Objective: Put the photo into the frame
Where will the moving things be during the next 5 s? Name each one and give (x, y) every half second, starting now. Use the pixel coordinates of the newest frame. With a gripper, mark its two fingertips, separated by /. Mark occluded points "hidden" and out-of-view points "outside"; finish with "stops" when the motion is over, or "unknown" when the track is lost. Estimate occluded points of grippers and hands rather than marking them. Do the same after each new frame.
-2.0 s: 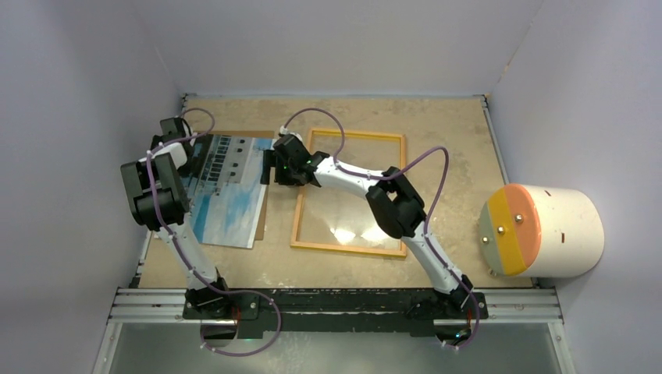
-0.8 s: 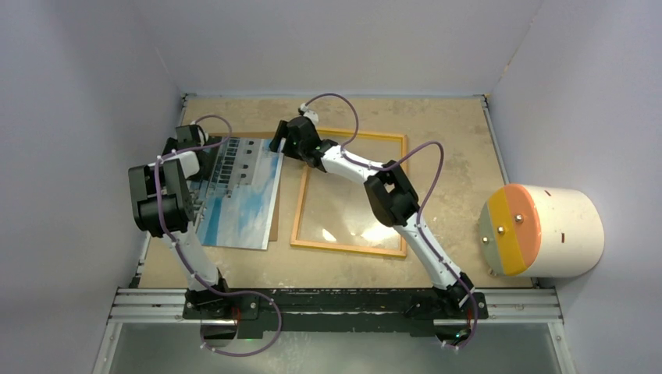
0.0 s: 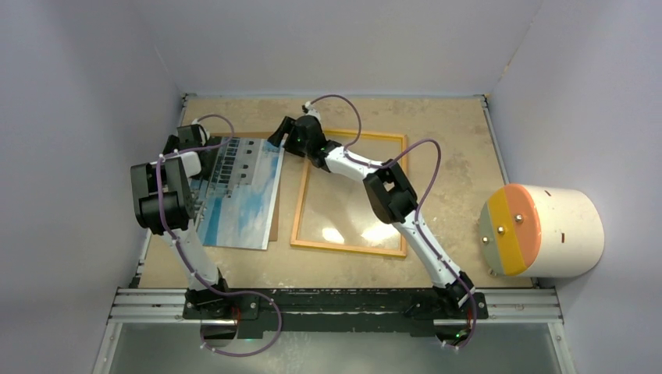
photo of building and sky: (237, 192) (237, 192) (235, 193) (234, 194) (233, 195) (231, 195) (230, 194) (239, 188) (286, 163) (384, 112) (414, 137)
robot's left gripper: (162, 167)/(185, 175) (162, 166)/(185, 175) (162, 166)/(185, 175) (162, 166)/(184, 175) (162, 166)/(184, 175) (162, 166)/(184, 175) (162, 166)/(184, 175) (158, 165)/(184, 174) (169, 166)/(194, 176) (191, 164)/(215, 175) (189, 159)/(214, 170)
robot's right gripper: (269, 141)/(285, 147) (269, 144)/(282, 150) (269, 148)/(280, 152) (266, 151)/(279, 152) (265, 154)/(279, 153) (258, 153)/(272, 151) (260, 154)/(264, 154) (276, 143)/(276, 143) (313, 102)/(313, 102) (430, 48)/(430, 48) (361, 107)/(361, 107)

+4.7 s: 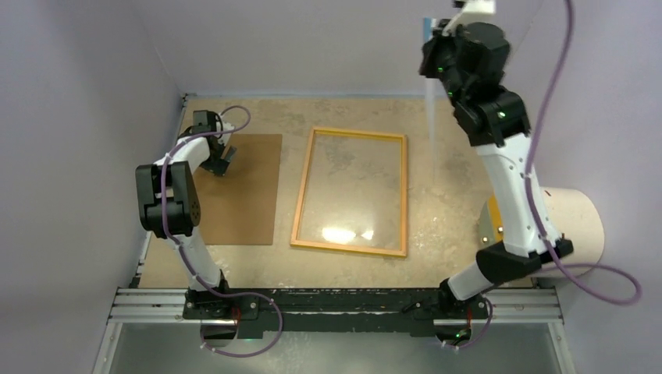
photo of building and sky: (430, 88) (400, 178) (379, 191) (360, 193) (353, 192) stops
robot's left gripper: (192, 163)/(216, 174) (189, 158)/(214, 169) (188, 158)/(213, 169) (188, 159)/(213, 170) (188, 160)/(213, 171) (188, 160)/(213, 171) (188, 160)/(213, 171) (187, 160)/(212, 171) (147, 154)/(174, 161) (151, 174)/(176, 181) (165, 174)/(189, 181)
robot's right gripper: (422, 46)/(422, 46) (348, 152)/(348, 152) (333, 140)/(333, 140) (339, 131)/(339, 131) (342, 135)/(342, 135) (348, 140)/(348, 140) (333, 135)/(343, 143) (314, 130)/(337, 145) (262, 150)/(287, 158) (263, 173)/(288, 178) (261, 173)/(285, 179)

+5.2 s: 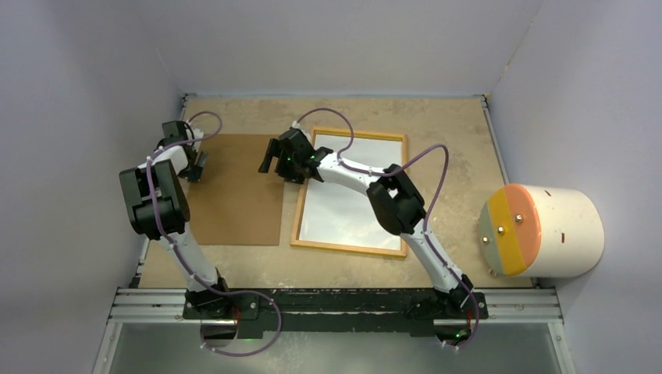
brown backing board: (236, 189) (235, 187) (233, 181) (239, 184) (248, 175) (259, 159) (263, 145) (256, 140) (251, 133) (260, 124) (258, 130)
robot's left gripper: (168, 174)/(193, 181) (169, 174)/(193, 182) (167, 174)/(191, 183) (182, 172)/(205, 180) (193, 174)/(217, 181) (213, 142)/(231, 159) (228, 148)/(234, 178) (232, 155)/(237, 181) (233, 148)/(234, 150) (232, 130)/(232, 132) (236, 136)/(236, 138)
robot's right gripper: (260, 172)/(284, 180) (264, 161)/(280, 176) (258, 140)/(266, 157) (245, 160)/(252, 175) (269, 165)/(270, 166) (286, 140)/(286, 140) (288, 138)/(288, 138) (282, 135)/(282, 135) (277, 132)/(279, 142) (302, 133)/(319, 140) (304, 141)/(311, 110)

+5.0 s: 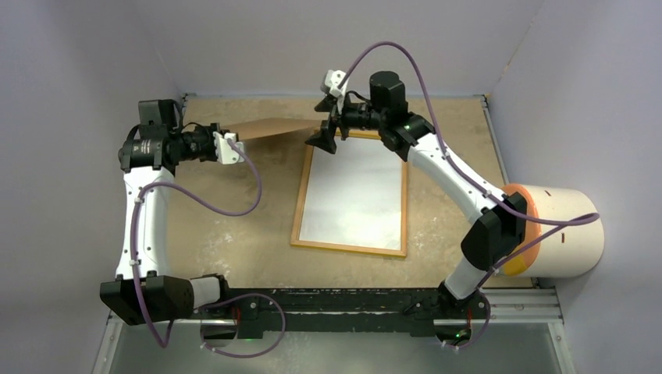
brown backing board: (259, 130) (256, 133) (255, 135) (254, 131) (255, 111) (280, 110) (312, 144) (355, 171) (357, 176) stops
robot's left gripper: (236, 135)/(236, 137) (237, 140)/(238, 142) (237, 141)/(237, 143) (237, 137)/(237, 139) (207, 74)/(231, 107) (133, 27)/(180, 45) (160, 81)/(195, 91) (209, 137)/(235, 150) (224, 144)/(248, 159) stops
robot's right gripper: (306, 140)/(315, 110) (282, 156)/(283, 123) (284, 148)/(287, 123) (284, 136)/(284, 133) (281, 120)/(281, 120) (306, 100)/(306, 100) (336, 118)/(336, 118) (386, 151)/(386, 151) (389, 160)/(389, 160) stops

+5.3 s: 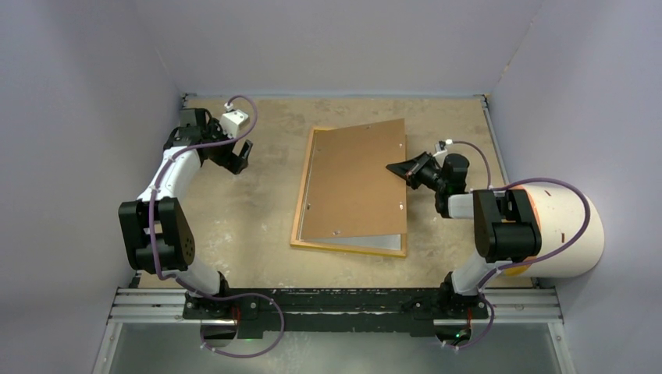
brown backing board: (355, 181) (353, 181) (353, 181) (349, 182) (345, 185) (344, 183) (344, 186) stops
robot's left gripper: (224, 148)/(247, 164) (226, 151)/(248, 167) (226, 151)/(249, 167) (226, 151)/(249, 168) (227, 154)/(250, 171) (228, 155)/(250, 171) (228, 157)/(250, 173) (228, 155)/(250, 171) (266, 170)/(280, 180) (288, 184)/(294, 187) (291, 185)/(295, 186)
robot's right gripper: (387, 166)/(387, 166) (385, 166)/(385, 166) (386, 166)/(386, 166) (381, 168)/(381, 168) (367, 165)/(379, 178) (360, 162)/(381, 173) (368, 167)/(393, 175) (378, 162)/(403, 172) (329, 177)/(348, 183) (301, 203)/(312, 205) (294, 207)/(304, 208)

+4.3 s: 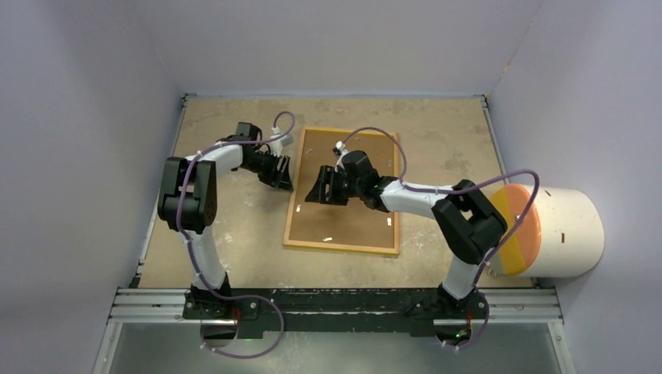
robot's left gripper: (285, 185)/(293, 189) (291, 185)/(295, 186) (291, 185)/(295, 187) (292, 186)/(295, 187) (293, 186)/(295, 187) (293, 186)/(295, 187) (293, 186)/(295, 187) (293, 186)/(295, 187) (293, 186)/(295, 187) (292, 186)/(294, 187) (292, 167)/(295, 168)
robot's right gripper: (307, 198)/(320, 200) (295, 207)/(305, 208) (293, 207)/(302, 208) (291, 205)/(298, 207) (290, 205)/(296, 207) (290, 205)/(296, 207) (295, 208)/(302, 209) (292, 207)/(297, 208) (293, 205)/(296, 206) (293, 199)/(301, 201) (318, 144)/(327, 148)

